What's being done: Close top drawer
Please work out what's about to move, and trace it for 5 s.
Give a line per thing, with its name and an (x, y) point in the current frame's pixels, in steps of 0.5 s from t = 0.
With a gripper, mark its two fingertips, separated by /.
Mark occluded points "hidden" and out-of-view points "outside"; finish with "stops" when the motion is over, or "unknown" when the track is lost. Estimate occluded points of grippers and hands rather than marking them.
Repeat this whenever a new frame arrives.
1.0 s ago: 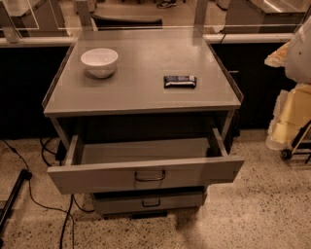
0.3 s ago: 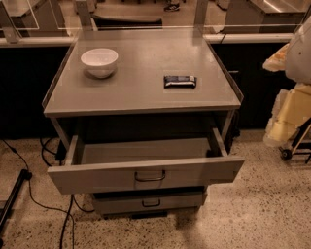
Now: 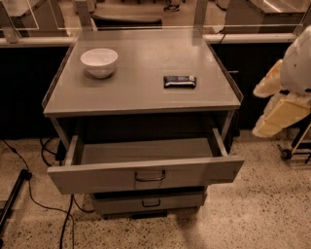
gripper with yellow padded fingers: (255, 93)/(255, 133) (245, 122)/(246, 132) (232, 148)/(235, 152) (231, 157)/(233, 162) (230, 166)/(232, 171) (225, 172)/(226, 177) (220, 178)/(221, 182) (214, 178)/(215, 183) (211, 178)/(212, 183) (205, 174)/(206, 179) (197, 168)/(197, 173)

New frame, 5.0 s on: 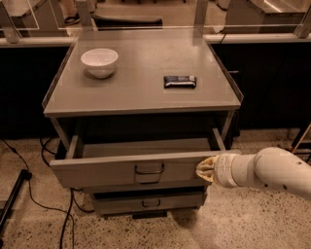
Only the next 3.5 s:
gray drawer with metal handle: (146, 157) (146, 153) (146, 148) (146, 144) (145, 141) stops
gripper with yellow padded fingers: (197, 168)/(197, 173) (192, 162)/(193, 167) (188, 157)/(189, 161) (184, 152)/(185, 157) (181, 150)/(181, 154) (180, 150)/(180, 154) (181, 154)/(182, 159) (183, 158)/(184, 163)

